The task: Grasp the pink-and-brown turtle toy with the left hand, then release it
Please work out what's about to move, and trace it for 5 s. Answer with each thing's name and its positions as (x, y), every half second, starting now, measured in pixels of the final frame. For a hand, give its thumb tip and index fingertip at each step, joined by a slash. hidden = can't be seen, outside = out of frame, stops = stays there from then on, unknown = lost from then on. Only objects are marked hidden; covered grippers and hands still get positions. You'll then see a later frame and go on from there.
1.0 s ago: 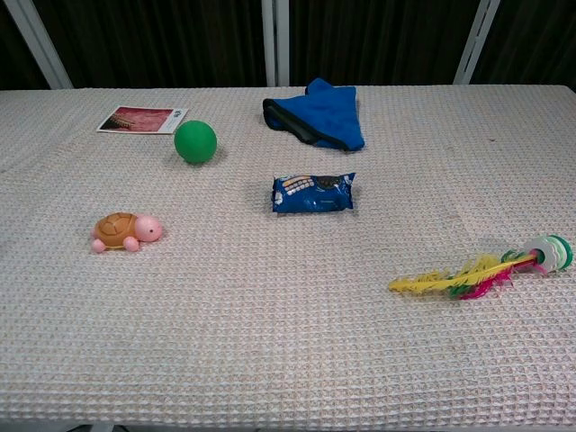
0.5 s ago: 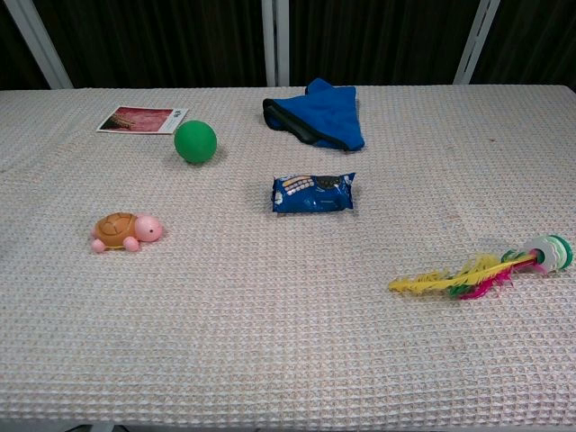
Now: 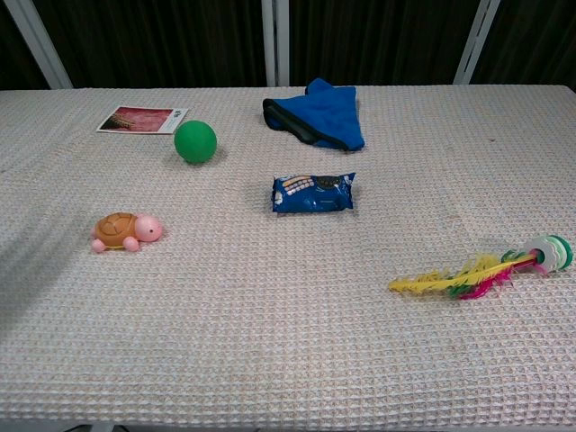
pink-and-brown turtle toy: (126, 231) (126, 231) (126, 231) (126, 231) (115, 232) (115, 232) (117, 233) (113, 230) (121, 232) (123, 232) (118, 231)
left robot hand: outside (50, 247)/(84, 162) (87, 248)/(115, 184) (110, 249)/(131, 204) (112, 244)/(112, 221) (112, 246)/(113, 221) (110, 244)/(117, 221) (112, 241)/(111, 221) (108, 240)/(123, 201) (106, 247)/(123, 208) (113, 244)/(112, 221)

